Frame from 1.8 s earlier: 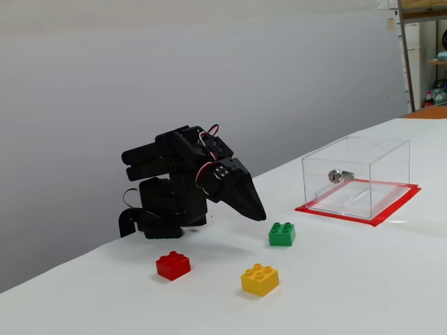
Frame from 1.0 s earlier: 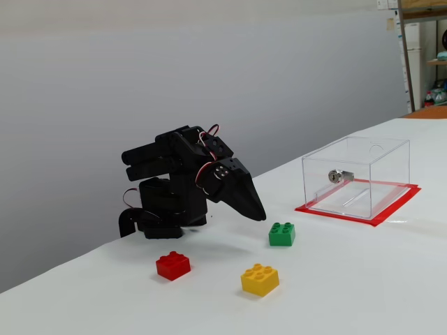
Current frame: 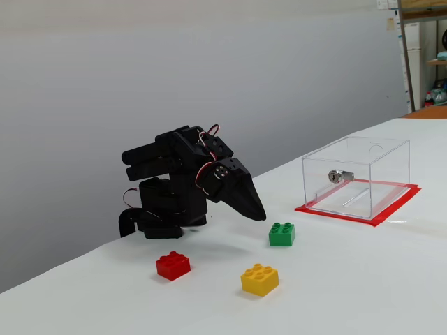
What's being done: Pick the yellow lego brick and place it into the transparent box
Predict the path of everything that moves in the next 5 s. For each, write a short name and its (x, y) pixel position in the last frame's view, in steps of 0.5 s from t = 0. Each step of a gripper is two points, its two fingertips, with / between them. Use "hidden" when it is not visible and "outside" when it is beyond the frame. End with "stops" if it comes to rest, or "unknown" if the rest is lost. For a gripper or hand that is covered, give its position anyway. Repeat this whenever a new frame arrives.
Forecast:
gripper: (259, 230)/(259, 230) (259, 230)/(259, 230) (259, 230)/(259, 230) (262, 218)/(262, 218) (260, 177)/(260, 177) (234, 185)/(234, 185) (218, 205)/(194, 210) (224, 211)/(198, 217) (234, 232)/(210, 238) (260, 244)/(245, 251) (260, 252)/(244, 261)

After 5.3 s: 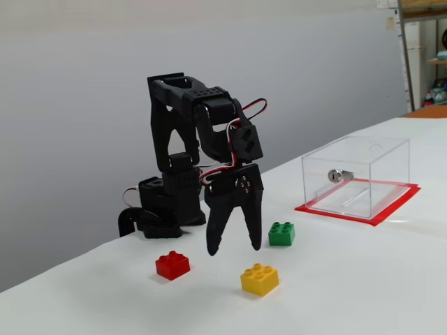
gripper: (255, 249)/(223, 268) (253, 250)/(218, 270) (252, 265)/(218, 291) (262, 264)/(231, 289) (265, 263)/(232, 288) (267, 264)/(228, 287) (269, 264)/(223, 286) (269, 273)/(222, 295) (273, 282)/(233, 302) (273, 284)/(248, 297) (274, 284)/(259, 292)

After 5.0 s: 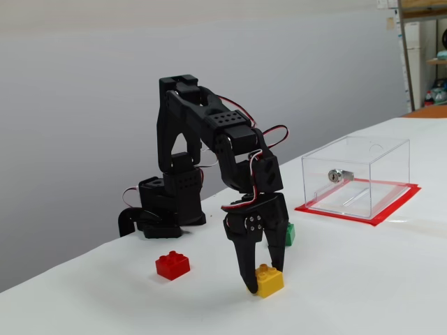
yellow lego brick: (265, 281) (306, 185) (331, 115) (340, 112) (346, 125) (352, 152) (357, 184) (358, 191) stops
gripper: (274, 284)/(259, 292) (308, 210)/(296, 215) (341, 105)/(342, 106) (333, 121)/(340, 122) (345, 127)/(352, 128) (346, 124)/(353, 126) (346, 124)/(362, 126) (349, 115)/(353, 116) (335, 74)/(335, 74) (278, 132)/(278, 132) (258, 188)/(258, 188)

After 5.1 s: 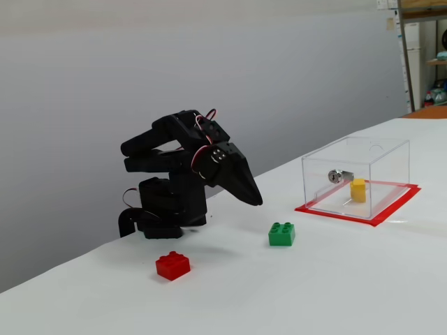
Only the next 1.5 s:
gripper: (257, 200)/(257, 200) (255, 233)/(255, 233) stops

